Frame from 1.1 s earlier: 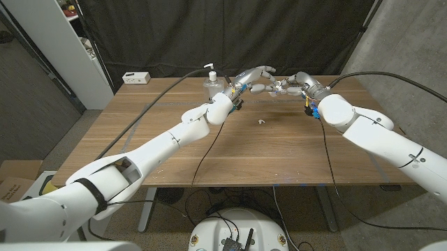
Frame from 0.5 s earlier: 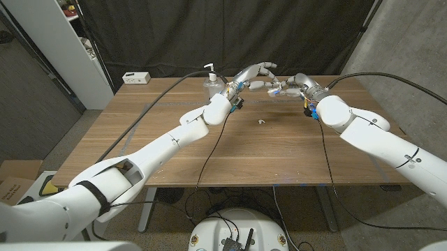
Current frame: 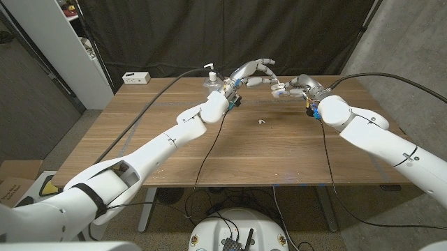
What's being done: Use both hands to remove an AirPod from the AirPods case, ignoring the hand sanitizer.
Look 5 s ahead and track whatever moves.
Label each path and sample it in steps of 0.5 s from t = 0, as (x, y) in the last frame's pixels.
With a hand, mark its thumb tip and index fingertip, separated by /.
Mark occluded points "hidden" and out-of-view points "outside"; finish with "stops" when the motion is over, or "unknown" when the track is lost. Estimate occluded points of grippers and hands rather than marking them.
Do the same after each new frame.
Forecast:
white AirPods case: (279, 90) (286, 89) (290, 86) stops
white AirPod earbud: (277, 82) (275, 82) (275, 88) (273, 101) (271, 114) (268, 120) (267, 122) (267, 123) stops
left robot hand: (275, 81)/(277, 79) (273, 81)/(274, 79) (274, 87)/(275, 86) (272, 100)/(274, 99) (270, 112)/(272, 111) (267, 118)/(269, 117) (266, 120)/(268, 119) (265, 121)/(268, 121) (265, 122)/(267, 121) (266, 121)/(270, 117) (275, 110)/(278, 100)
right robot hand: (281, 93)/(282, 87) (287, 93)/(289, 86) (291, 92)/(293, 85) stops

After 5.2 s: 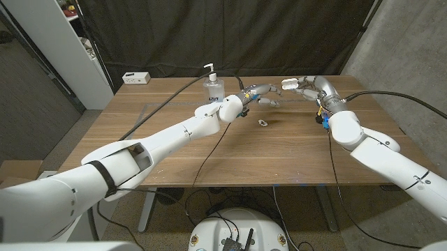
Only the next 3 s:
left robot hand: (279, 106)/(281, 93) (281, 98)/(285, 87) (286, 91)/(287, 77) (289, 90)/(291, 77) (292, 89)/(295, 77) (291, 90)/(295, 77) (287, 87)/(290, 70)

